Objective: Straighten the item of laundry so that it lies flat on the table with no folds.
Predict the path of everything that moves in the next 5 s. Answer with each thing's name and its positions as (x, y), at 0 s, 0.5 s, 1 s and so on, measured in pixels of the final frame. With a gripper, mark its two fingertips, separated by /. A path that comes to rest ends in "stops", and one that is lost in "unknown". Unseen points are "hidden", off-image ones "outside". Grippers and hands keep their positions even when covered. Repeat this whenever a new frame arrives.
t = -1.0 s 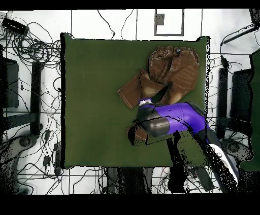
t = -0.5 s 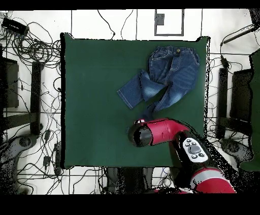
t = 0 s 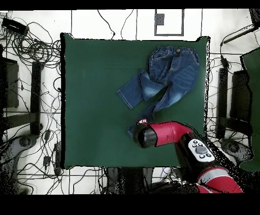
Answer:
gripper: (143, 131)/(142, 124) (143, 131)/(142, 124) (143, 131)/(142, 124) (143, 131)/(142, 124) (143, 131)/(142, 124) (143, 131)/(142, 124) (143, 130)/(141, 124) (141, 127)/(141, 127) (141, 126)/(141, 126) (141, 129)/(141, 129) (144, 133)/(144, 133)

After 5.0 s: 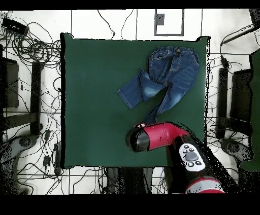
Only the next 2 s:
gripper: (144, 133)/(144, 133) (147, 137)/(147, 137) (150, 141)/(150, 141) (152, 145)/(152, 145) (153, 146)/(153, 146)

